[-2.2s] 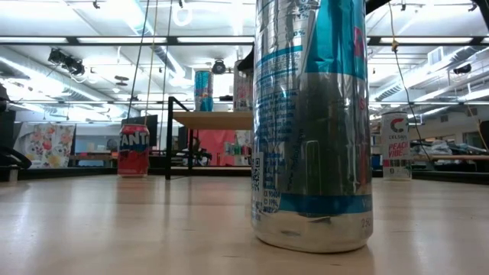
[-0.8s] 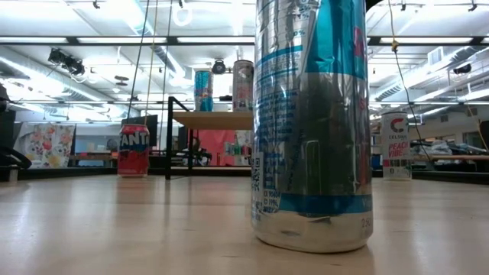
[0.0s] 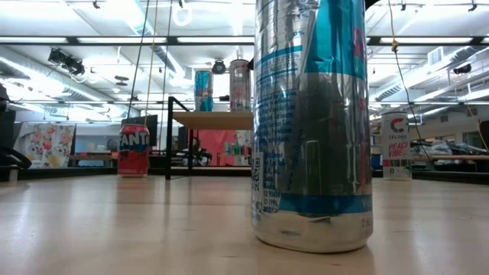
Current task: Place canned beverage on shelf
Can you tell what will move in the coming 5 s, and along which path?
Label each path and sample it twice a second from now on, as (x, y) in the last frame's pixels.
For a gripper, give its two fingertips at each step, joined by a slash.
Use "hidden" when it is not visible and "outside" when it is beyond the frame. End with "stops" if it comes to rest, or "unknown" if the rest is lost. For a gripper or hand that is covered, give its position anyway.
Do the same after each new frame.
robot's right gripper: (247, 66)/(250, 69) (249, 70)/(252, 72) (259, 34)/(261, 38) (269, 11)/(272, 17) (279, 1)/(280, 12) outside outside outside outside outside outside

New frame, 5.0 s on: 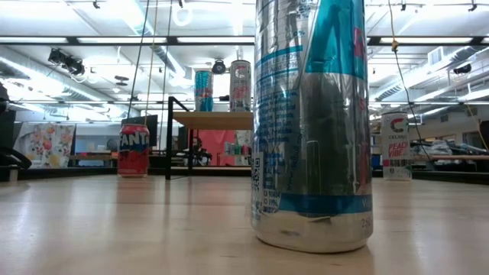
blue and silver Red Bull can: (311, 111) (310, 111) (308, 111) (308, 111) (309, 111) (309, 111) (302, 109) (278, 83) (222, 39) (210, 26) (211, 34)
robot's left gripper: outside outside outside outside outside outside outside outside (176, 3)/(177, 3) (174, 10)/(174, 10) (174, 10)/(174, 10)
robot's right gripper: outside outside outside outside/(251, 10) outside/(257, 1) outside/(250, 4) outside/(260, 45) (298, 12)/(246, 53) outside/(204, 14) outside/(206, 11) (211, 14)/(213, 25)

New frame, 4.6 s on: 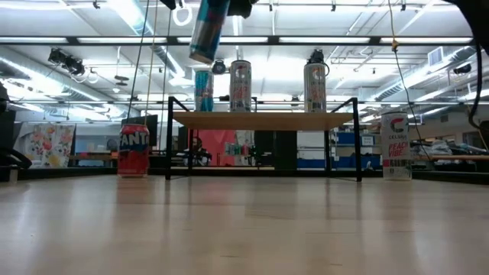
blue and silver Red Bull can: (210, 25) (212, 36) (214, 52) (220, 74) (223, 80) stops
robot's right gripper: (208, 2)/(210, 14) (210, 16)/(213, 26) (212, 31)/(215, 41) (216, 55)/(219, 64) (216, 61)/(219, 70) (219, 67)/(223, 75) (220, 67)/(224, 75) (218, 64)/(222, 73) (219, 65)/(223, 73) (229, 46)/(233, 57) (249, 38)/(250, 48)

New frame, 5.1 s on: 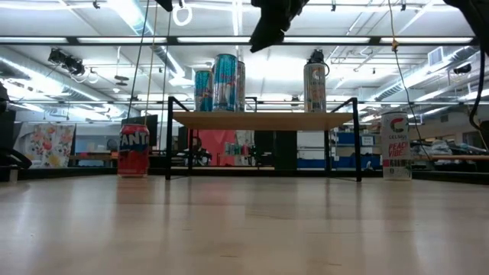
blue and silver Red Bull can: (225, 83) (225, 83) (225, 83) (217, 84) (212, 84) (210, 84) (207, 83) (204, 83) stops
robot's right gripper: (250, 42)/(251, 51) (241, 66)/(241, 68) (238, 73)/(238, 73) (228, 75)/(229, 75) (231, 78)/(231, 78) (225, 73)/(225, 73) (220, 69)/(221, 69) (216, 68)/(216, 68) (224, 57)/(224, 57) (256, 2)/(256, 3) outside/(267, 0)

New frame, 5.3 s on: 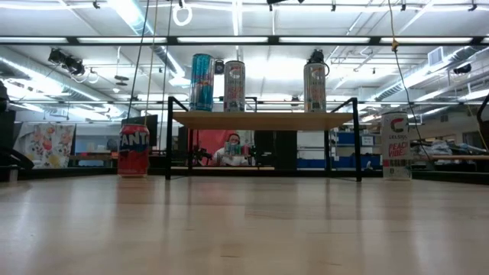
robot's right gripper: outside/(267, 2) outside/(289, 2) outside outside outside outside outside outside outside outside outside

